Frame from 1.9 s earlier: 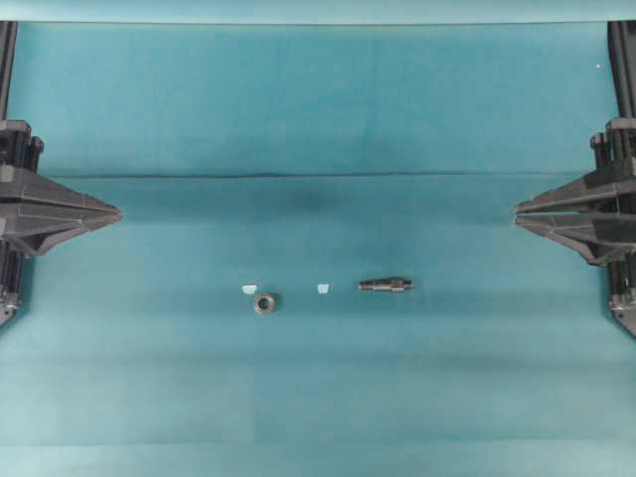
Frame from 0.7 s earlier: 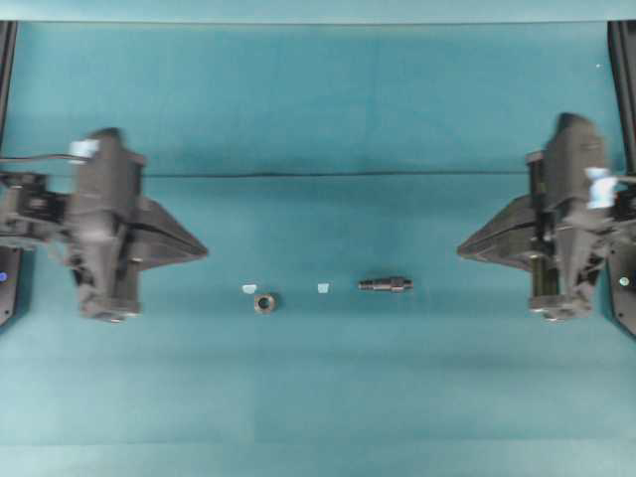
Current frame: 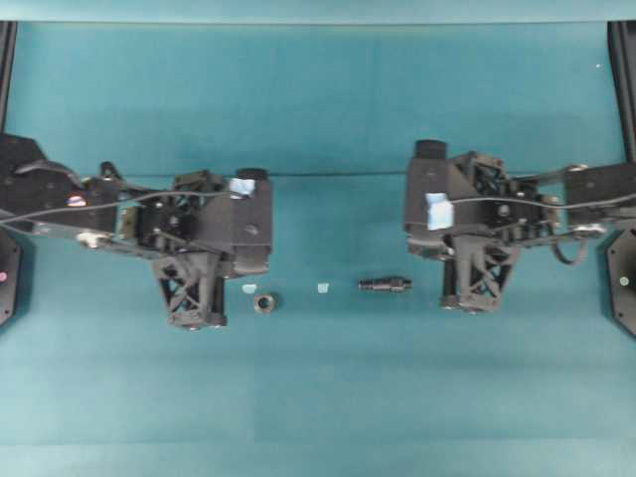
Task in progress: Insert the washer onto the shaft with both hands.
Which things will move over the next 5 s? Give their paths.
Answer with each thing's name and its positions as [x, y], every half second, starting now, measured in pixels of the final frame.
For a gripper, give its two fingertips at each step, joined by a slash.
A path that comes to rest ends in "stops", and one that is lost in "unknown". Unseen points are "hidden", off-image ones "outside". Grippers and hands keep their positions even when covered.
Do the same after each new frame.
robot's left gripper: [258, 272]/[258, 274] [264, 275]/[264, 276] [270, 246]/[267, 311] [267, 255]/[264, 315] [270, 277]/[267, 335] [272, 277]/[269, 334] stops
robot's right gripper: [416, 247]/[416, 247] [407, 251]/[407, 248] [404, 289]/[407, 220] [401, 296]/[402, 230] [397, 307]/[397, 243] [394, 311]/[394, 248] [393, 311]/[393, 251] [401, 315]/[400, 255] [396, 315]/[395, 255] [395, 313]/[395, 254] [396, 304]/[396, 261]

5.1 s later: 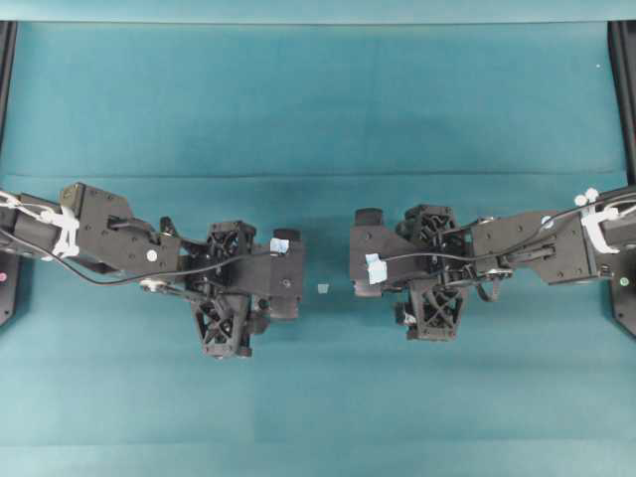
metal ring washer: [264, 303] [264, 303] [264, 303] [264, 303] [264, 303] hidden hidden [292, 291] [299, 297] [310, 306] [322, 309]
dark threaded metal shaft: [385, 285] [385, 284] [385, 280] [385, 281] [385, 281] [383, 281] [387, 290] [396, 305] [394, 316] [384, 322] [372, 324]
robot's left gripper: [275, 285]/[273, 328] [274, 296]/[272, 319] [274, 297]/[272, 320] [274, 297]/[272, 320] [274, 297]/[272, 320] [277, 294]/[275, 317] [279, 289]/[277, 314] [292, 281]/[290, 307] [304, 283]/[303, 309] [310, 294]/[308, 319] [324, 296]/[323, 322]
robot's right gripper: [398, 300]/[398, 265] [399, 287]/[399, 273] [399, 277]/[399, 270] [399, 281]/[399, 275] [398, 281]/[398, 275] [395, 281]/[395, 275] [394, 283]/[394, 277] [400, 296]/[400, 289] [406, 320]/[406, 313] [394, 324]/[394, 317] [381, 325]/[381, 319]

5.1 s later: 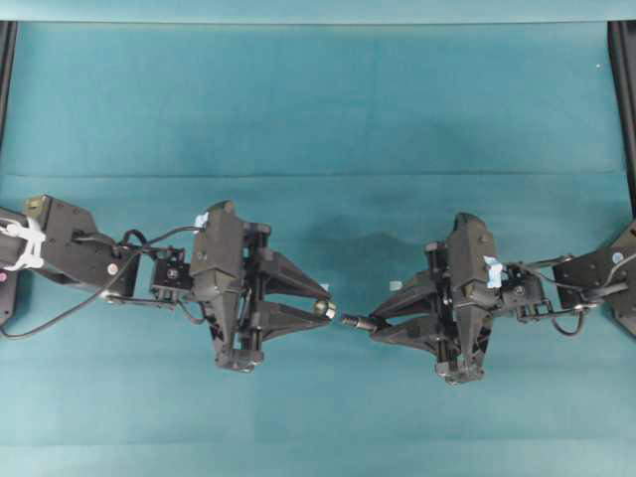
metal ring washer: [325, 309] [331, 311] [338, 312] [344, 313] [350, 313] [356, 314] stops
dark threaded metal shaft: [369, 324] [360, 318] [359, 317] stops
robot's left gripper: [328, 297]/[327, 322] [333, 297]/[332, 323] [339, 299]/[338, 324] [347, 302]/[347, 327] [352, 303]/[352, 328] [362, 305]/[362, 330] [363, 305]/[363, 330] [359, 292]/[359, 347] [354, 290]/[354, 348] [290, 279]/[289, 338] [237, 269]/[233, 329]
robot's right gripper: [378, 326]/[378, 319] [374, 321]/[374, 315] [373, 321]/[373, 315] [371, 319]/[371, 313] stops

